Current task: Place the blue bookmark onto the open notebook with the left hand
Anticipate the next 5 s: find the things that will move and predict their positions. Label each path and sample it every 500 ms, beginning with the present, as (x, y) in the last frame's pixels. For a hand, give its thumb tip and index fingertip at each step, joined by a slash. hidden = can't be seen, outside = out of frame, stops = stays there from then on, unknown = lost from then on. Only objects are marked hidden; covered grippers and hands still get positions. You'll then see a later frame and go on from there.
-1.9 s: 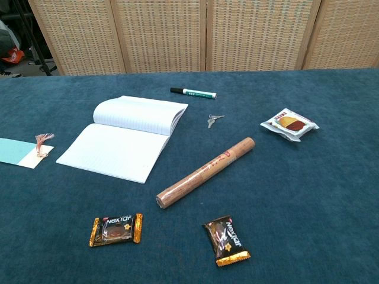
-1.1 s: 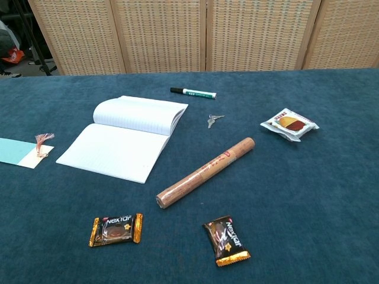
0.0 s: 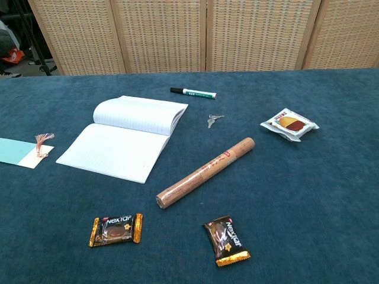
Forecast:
left robot hand: outside outside outside outside outside (0, 159)/(4, 129) (0, 159)/(12, 130) (0, 163)/(18, 134) (0, 164)/(19, 138) stops

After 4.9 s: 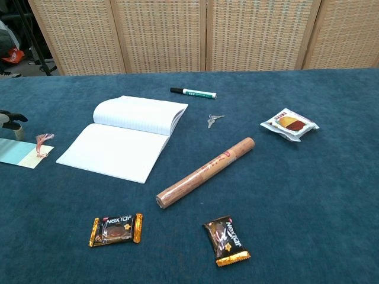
blue bookmark with pink tassel: (7, 151) (7, 149) (5, 141) (9, 123) (37, 109) (74, 112) (93, 122) (105, 132) (113, 135) stops
left robot hand: (0, 162)/(20, 141) (0, 161)/(19, 139) (0, 152)/(17, 130) (0, 135)/(23, 112) (24, 120)/(52, 98) (61, 123)/(89, 103) (81, 133)/(107, 114) (93, 143)/(118, 124) (102, 146)/(124, 126) (105, 145)/(126, 125) (106, 145)/(126, 126)

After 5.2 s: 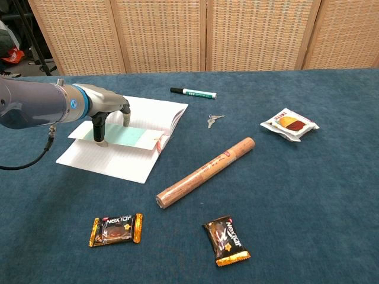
blue bookmark with pink tassel: (116, 134) (118, 134) (121, 134) (125, 135) (127, 135) (127, 135) (127, 135) (126, 135) stops
left robot hand: (107, 146)/(126, 126) (110, 146)/(129, 125) (113, 145)/(131, 125) (114, 139)/(135, 115) (113, 142)/(138, 115) (106, 153)/(136, 123) (99, 161)/(131, 129) (99, 165)/(131, 133) (98, 168)/(131, 136) (97, 171)/(130, 139) (102, 148)/(135, 113)

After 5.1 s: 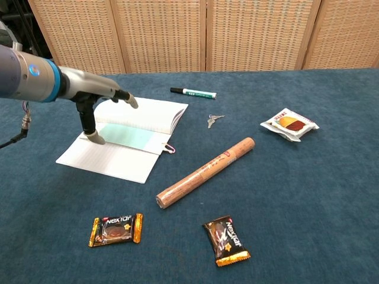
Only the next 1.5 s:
left robot hand: (104, 143)/(137, 107) (86, 105)/(119, 61) outside outside

